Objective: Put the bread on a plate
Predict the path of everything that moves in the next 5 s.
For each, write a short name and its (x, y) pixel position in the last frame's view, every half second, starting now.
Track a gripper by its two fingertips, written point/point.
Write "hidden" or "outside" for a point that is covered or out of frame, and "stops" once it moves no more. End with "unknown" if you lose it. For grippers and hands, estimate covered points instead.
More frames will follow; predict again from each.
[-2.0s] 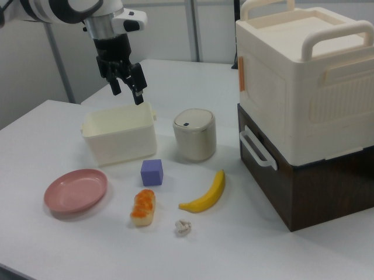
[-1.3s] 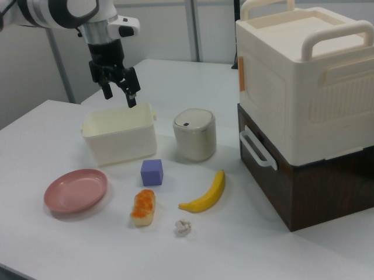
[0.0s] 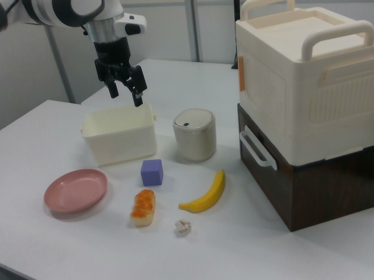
bread roll: (143, 208) (143, 208) (143, 208) (143, 208) (143, 208) (143, 208) (143, 208) (143, 207) (144, 206) (145, 205) (143, 198)
gripper: (139, 106)/(117, 98) (141, 106)/(119, 99) (141, 107)/(119, 99) (136, 127)/(111, 125) (145, 154)/(118, 155) (152, 170)/(125, 172) (146, 184)/(118, 187) (153, 193)/(125, 196) (159, 208)/(131, 213) (162, 204)/(134, 211) (164, 205)/(137, 211)

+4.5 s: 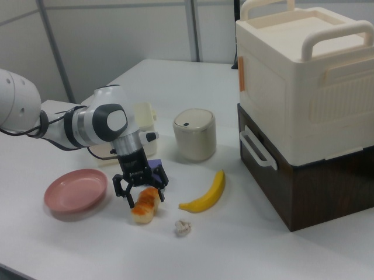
bread roll: (146, 205) (143, 197) (140, 190) (136, 182) (110, 180) (83, 177) (67, 180) (63, 189) (60, 195) stops
gripper: (163, 203)/(135, 209) (164, 205)/(137, 211) (155, 209)/(147, 211) (143, 187)/(137, 188) (94, 167)/(90, 167) (72, 176)/(67, 177) (78, 178)/(66, 180) (86, 171)/(59, 176) (90, 169)/(61, 173) (130, 134)/(103, 136) (158, 112)/(131, 112)

